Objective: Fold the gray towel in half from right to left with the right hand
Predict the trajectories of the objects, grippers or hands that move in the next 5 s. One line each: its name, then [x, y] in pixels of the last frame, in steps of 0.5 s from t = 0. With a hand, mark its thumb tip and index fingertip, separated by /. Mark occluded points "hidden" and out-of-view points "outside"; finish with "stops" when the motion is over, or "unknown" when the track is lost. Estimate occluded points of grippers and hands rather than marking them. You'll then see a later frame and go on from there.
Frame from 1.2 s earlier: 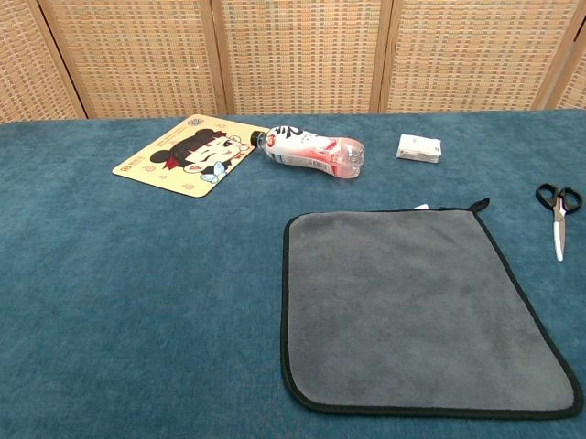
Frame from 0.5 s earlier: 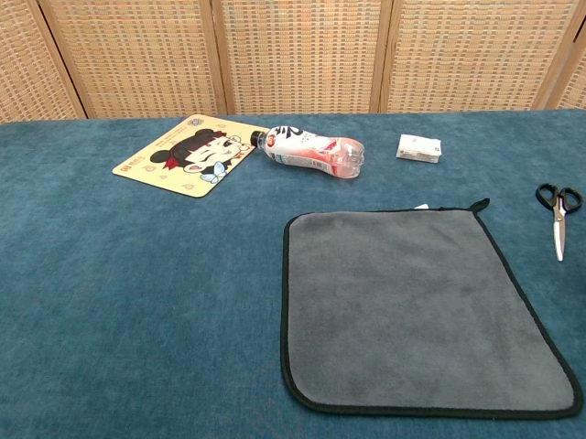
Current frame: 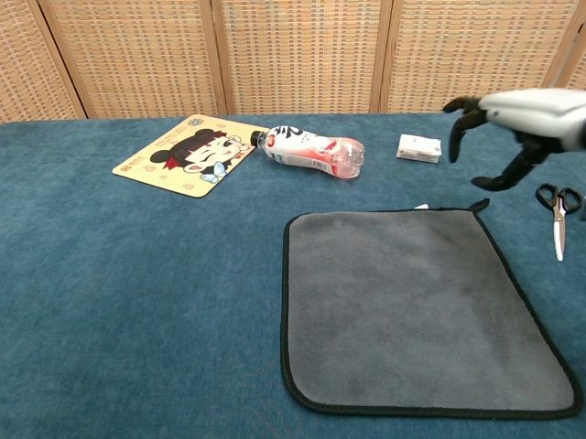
gray and green towel: [414, 319] [414, 319] [414, 319] [414, 319] [415, 319] [416, 320] [420, 331] [424, 345] [425, 349] stops
five-fingered robot hand: [473, 181]/[452, 161] [410, 213]/[397, 197] [400, 219]/[391, 207] [403, 222]/[396, 211] [410, 223]/[407, 213] [416, 231]/[413, 220] [455, 284]/[448, 270] [470, 339]/[456, 321] [483, 369]/[468, 350] [492, 396]/[459, 357] [486, 416]/[387, 311]

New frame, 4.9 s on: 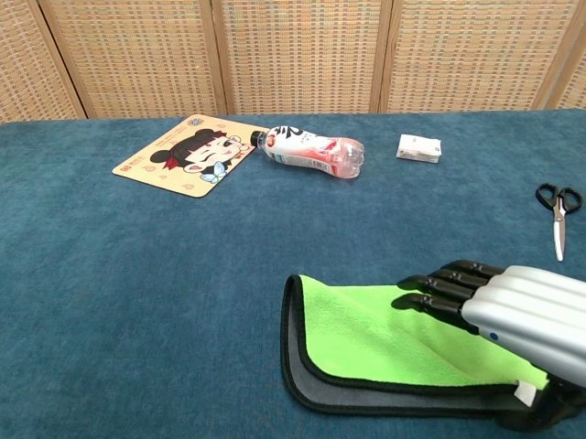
five-fingered robot hand: [499, 420]/[393, 305] [432, 402]/[366, 337] [394, 400]/[351, 353] [373, 390]/[346, 357] [367, 399]/[341, 367] [365, 391]/[346, 365] [360, 384]/[350, 371] [352, 394]/[343, 381] [355, 417]/[309, 365] [390, 391]/[290, 280] [422, 325]/[327, 212]

